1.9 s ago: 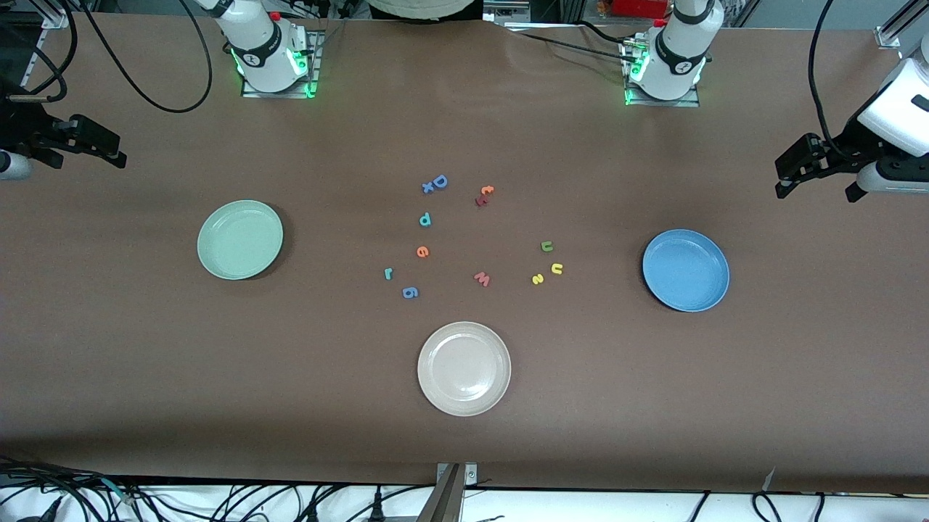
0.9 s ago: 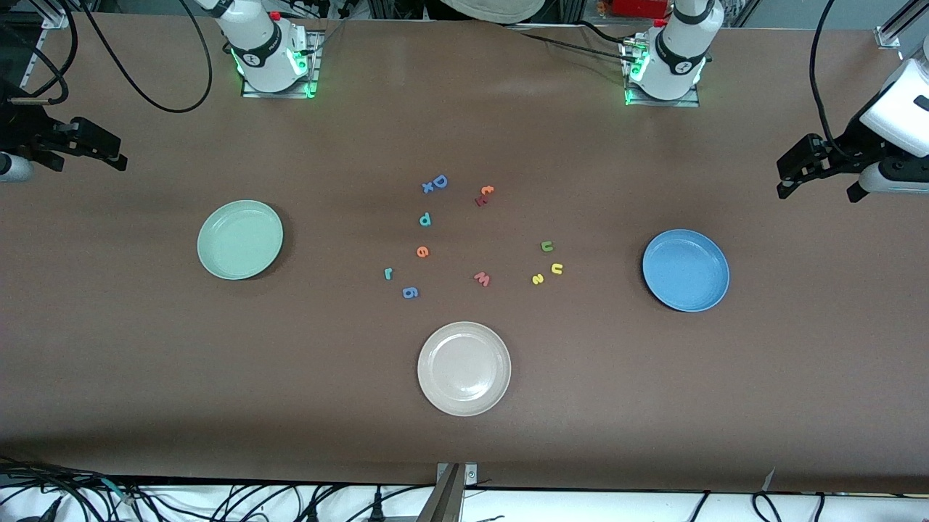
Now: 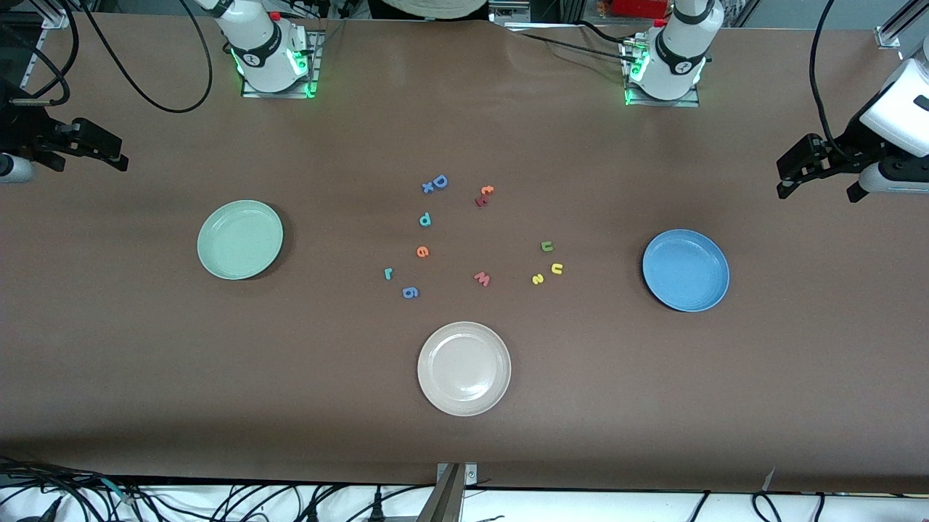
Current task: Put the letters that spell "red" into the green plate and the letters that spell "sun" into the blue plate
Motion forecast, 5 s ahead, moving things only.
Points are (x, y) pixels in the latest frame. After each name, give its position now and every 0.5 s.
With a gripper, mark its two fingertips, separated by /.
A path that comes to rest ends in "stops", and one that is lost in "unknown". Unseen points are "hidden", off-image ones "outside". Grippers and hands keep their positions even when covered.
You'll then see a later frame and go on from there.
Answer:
robot's right gripper: (66, 166)/(124, 166) (67, 169)/(124, 168) (71, 178)/(128, 178) (71, 186)/(128, 185) (69, 185)/(127, 184) (72, 179)/(129, 179) (75, 175)/(132, 175) (77, 175)/(133, 174) (78, 172)/(134, 171) (82, 169)/(138, 169) (161, 172)/(215, 166)

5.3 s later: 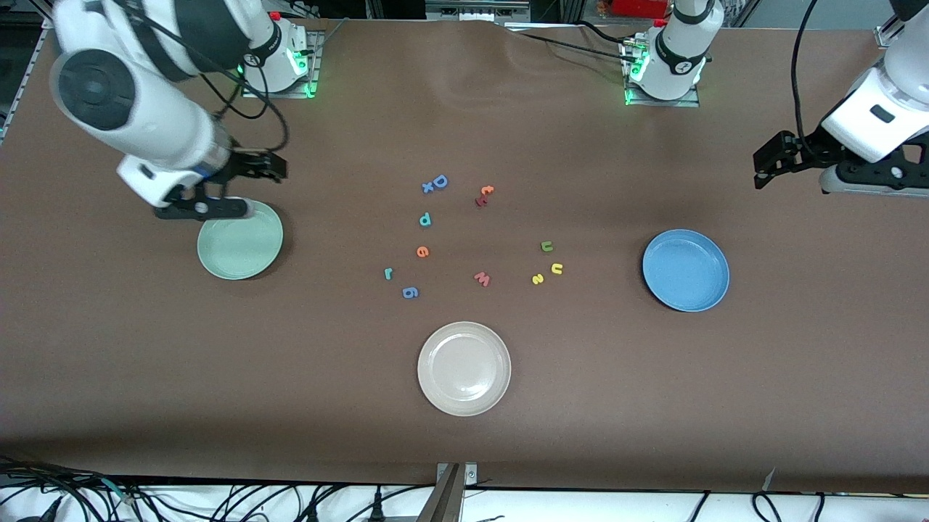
orange letter e: (422, 251) (422, 251) (422, 251) (422, 251) (422, 251) hidden hidden hidden hidden hidden (254, 249)
robot's left gripper: (757, 183)/(817, 188) (663, 210)/(713, 211) (593, 232)/(638, 232) (563, 254)/(602, 256) (546, 266)/(582, 268) (543, 266)/(577, 268) (542, 259)/(576, 261) (544, 260)/(576, 262) (544, 264)/(576, 266) (544, 266)/(575, 268) (545, 267)/(563, 268)
robot's right gripper: (226, 180)/(278, 179) (316, 228)/(360, 231) (386, 241)/(426, 246) (403, 248)/(438, 253) (408, 251)/(436, 254) (414, 253)/(431, 255) (411, 257)/(423, 258) (347, 257)/(360, 257) (270, 250)/(283, 248) (236, 245)/(250, 243) (234, 246)/(269, 241)

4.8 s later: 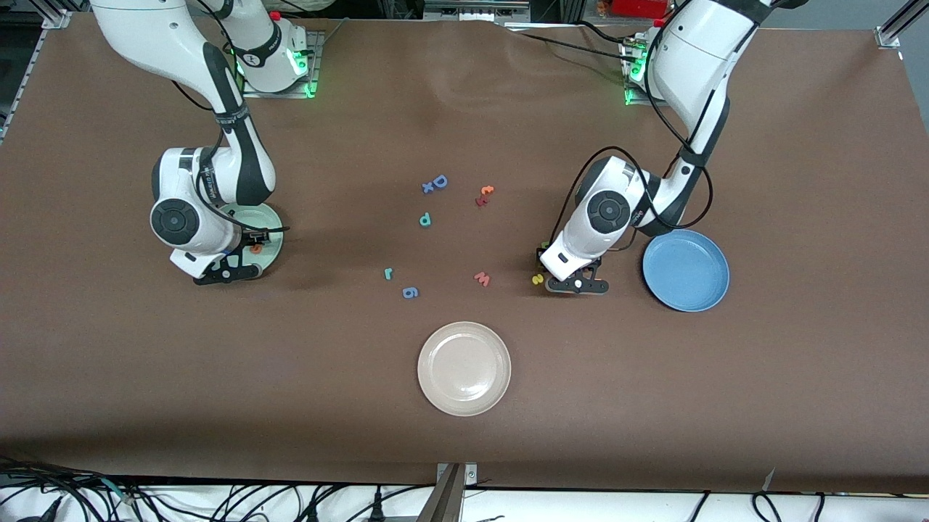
robot's left gripper: (544, 266)/(571, 268) (548, 268)/(559, 269) (592, 286)/(603, 287) (671, 288)/(683, 291) (684, 274)/(695, 278) (674, 278)/(685, 282) (670, 278)/(687, 284) (659, 277)/(698, 290) (593, 259)/(634, 261) (555, 255)/(595, 250) (540, 257)/(575, 246)
robot's right gripper: (234, 245)/(259, 242) (264, 237)/(303, 235) (340, 221)/(379, 217) (402, 217)/(438, 211) (406, 226)/(433, 221) (410, 226)/(431, 222) (414, 226)/(431, 222) (420, 224)/(431, 222) (390, 232)/(401, 230) (317, 239)/(329, 236) (252, 235)/(263, 231)

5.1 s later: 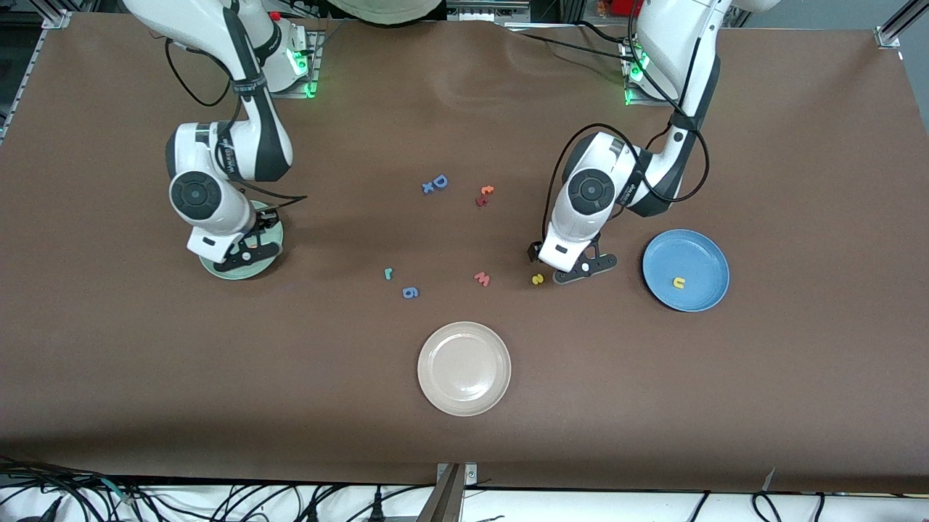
robot's left gripper: (540, 256)/(575, 246) (539, 250)/(571, 240) (532, 243)/(564, 234) (531, 242)/(561, 234) (531, 244)/(559, 236) (535, 244)/(551, 240) (538, 244)/(548, 241) (576, 254)/(587, 253) (649, 264)/(661, 266) (678, 262)/(690, 265) (677, 269)/(688, 272)
robot's right gripper: (248, 233)/(259, 230) (232, 224)/(243, 221) (220, 227)/(254, 218) (266, 238)/(304, 228) (335, 253)/(368, 248) (365, 274)/(385, 272) (379, 273)/(399, 271) (381, 274)/(400, 271) (383, 274)/(398, 272) (384, 274)/(393, 273) (377, 275)/(384, 274)

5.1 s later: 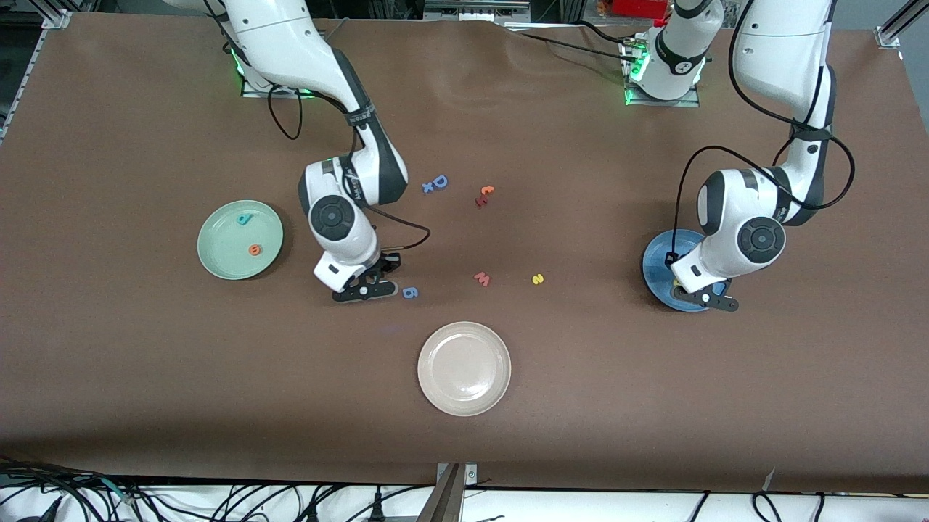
robot's left gripper: (675, 269)/(686, 272) (666, 267)/(690, 272) (639, 265)/(675, 273) (587, 265)/(625, 266) (543, 262)/(580, 265) (535, 260)/(569, 276) (524, 261)/(553, 280) (524, 264)/(551, 283) (525, 270)/(548, 287) (530, 278)/(540, 286) (532, 280)/(539, 285)
robot's right gripper: (372, 275)/(379, 274) (306, 268)/(314, 265) (239, 245)/(246, 242) (218, 239)/(225, 236) (211, 243)/(228, 236) (210, 246)/(246, 231) (212, 242)/(252, 228) (201, 226)/(246, 213) (165, 205)/(217, 197) (105, 186)/(162, 186) (101, 174)/(155, 176)

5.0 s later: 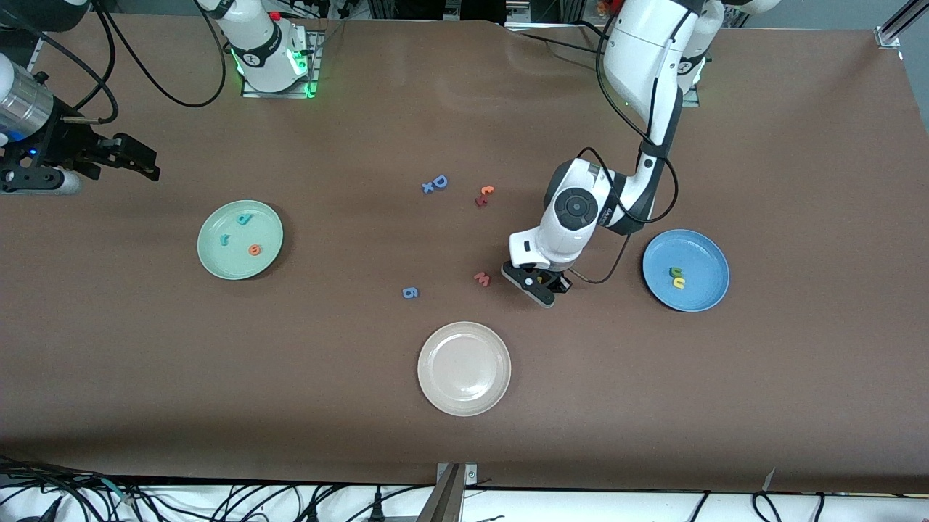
robot's left gripper: (532, 280)/(539, 285) (532, 278)/(547, 290) (535, 281)/(542, 287) (543, 284)/(550, 290) (576, 292)/(584, 297) (631, 294)/(638, 299) (678, 286)/(686, 292) (679, 279)/(693, 289) (678, 277)/(708, 296) (696, 257)/(738, 274) (704, 231)/(753, 245)
robot's right gripper: (101, 175)/(155, 176) (97, 174)/(151, 175) (91, 177)/(147, 178) stops

